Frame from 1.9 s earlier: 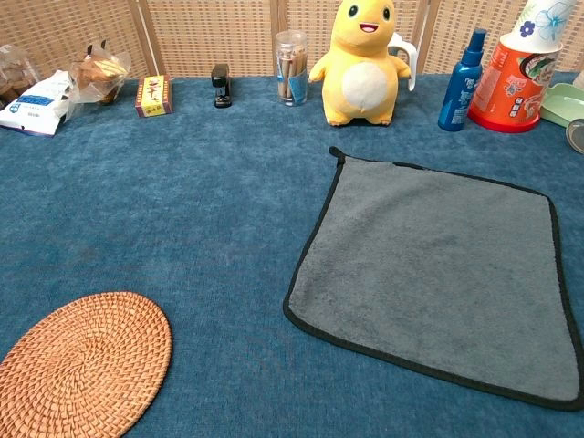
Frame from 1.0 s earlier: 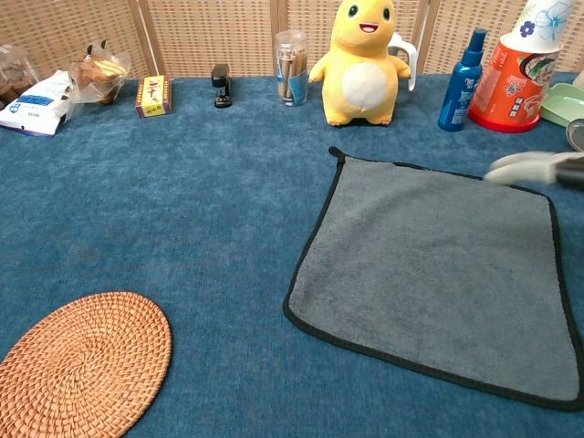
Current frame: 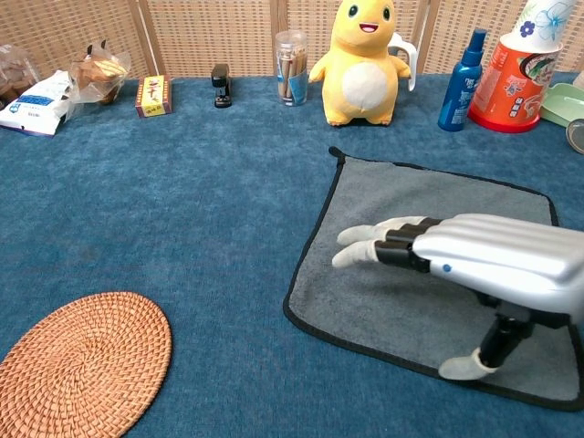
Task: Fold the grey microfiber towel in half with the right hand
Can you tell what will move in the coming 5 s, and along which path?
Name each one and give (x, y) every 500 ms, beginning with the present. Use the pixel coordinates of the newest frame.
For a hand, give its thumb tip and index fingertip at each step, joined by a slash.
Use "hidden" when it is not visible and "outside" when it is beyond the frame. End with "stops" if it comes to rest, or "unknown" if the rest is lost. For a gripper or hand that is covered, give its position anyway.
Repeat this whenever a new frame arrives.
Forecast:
grey and blue microfiber towel: (440, 272) (440, 272) (440, 272) (440, 269) (441, 266) (442, 262) (445, 255) (447, 239) (446, 225) (444, 219) (443, 216)
five-fingered robot hand: (441, 371)/(333, 263) (421, 380)/(318, 276) (412, 373)/(313, 266) (413, 357)/(332, 274) (401, 331)/(373, 310) (400, 308)/(383, 309) (413, 279)/(399, 284) (422, 226)/(407, 231) (421, 187)/(406, 194) (422, 179)/(405, 175) (427, 193)/(399, 135)

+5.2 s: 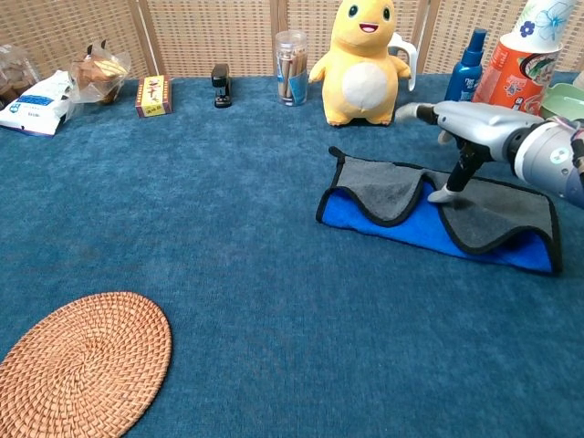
five-fingered robot hand: (429, 199)/(396, 119) (428, 186)/(389, 94) (476, 223)/(414, 121) (500, 237)/(433, 136) (502, 249)/(435, 157) (489, 245)/(450, 186) (475, 230)/(478, 215) (483, 210)/(478, 212) (496, 206)/(453, 188) (500, 226)/(437, 168) (491, 241)/(427, 174)

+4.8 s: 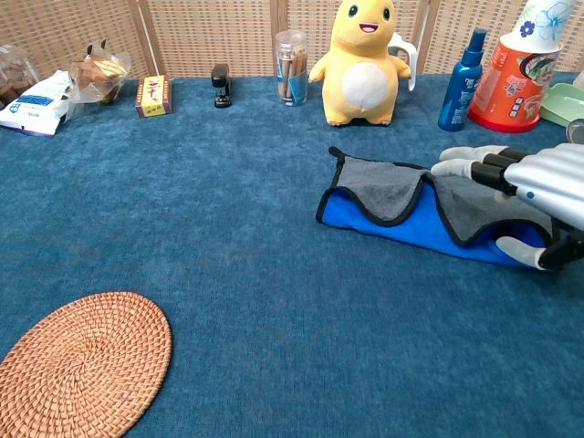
five-fingered robot hand: (498, 241)/(432, 172) (484, 240)/(424, 180) (484, 237)/(438, 200) (477, 235)/(466, 230) (482, 227)/(470, 227) (489, 211)/(477, 209) (516, 195)/(504, 191) (537, 184)/(514, 159) (536, 198)/(518, 120) (538, 183)/(527, 108) (545, 183)/(530, 110)

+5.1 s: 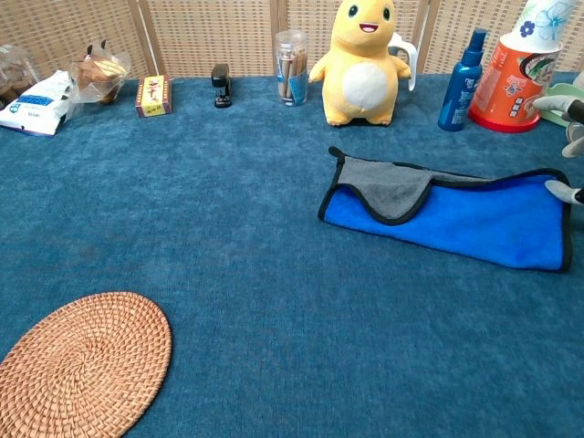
five-fingered robot hand: (547, 183)/(530, 110) (542, 204)/(527, 109) (495, 209)/(471, 116) (425, 211)/(398, 123) (374, 215)/(352, 131) (355, 213)/(340, 130) (358, 213)/(345, 140) (362, 211)/(361, 178) (363, 211)/(356, 181) (370, 180)/(355, 171) (367, 180)/(359, 181)

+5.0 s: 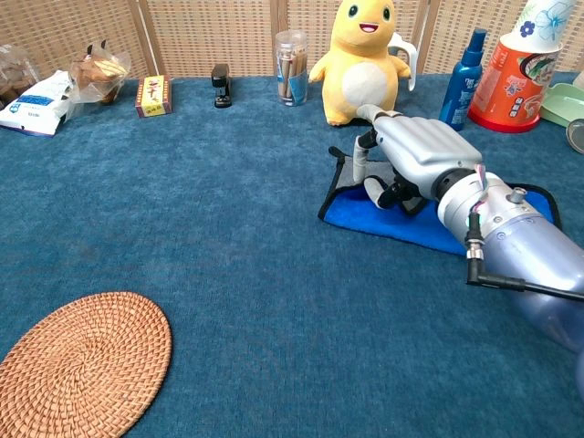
five-fingered robot hand: (367, 180)/(359, 181) (364, 169)/(356, 173) (350, 165)/(341, 169) (349, 176)/(327, 145) (365, 188)/(322, 103) (389, 185)/(339, 102) (364, 186)/(307, 104) (371, 191)/(315, 104) (397, 205)/(354, 141) (399, 207)/(383, 170) (394, 204)/(391, 180)

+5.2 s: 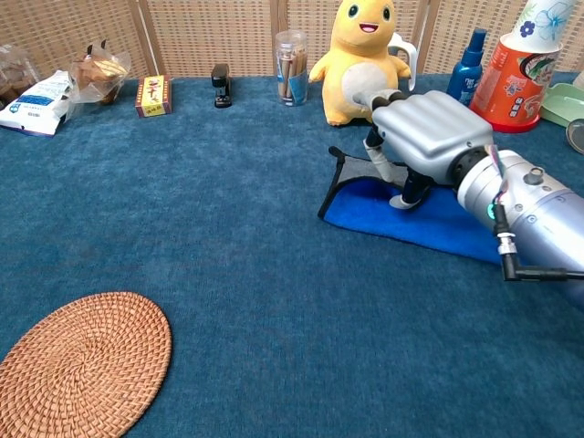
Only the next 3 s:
five-fingered robot hand: (391, 202)/(389, 180) (377, 174)/(370, 174) (372, 160)/(367, 172) (373, 162)/(355, 148) (377, 161)/(336, 95) (390, 149)/(345, 46) (435, 110)/(411, 0)

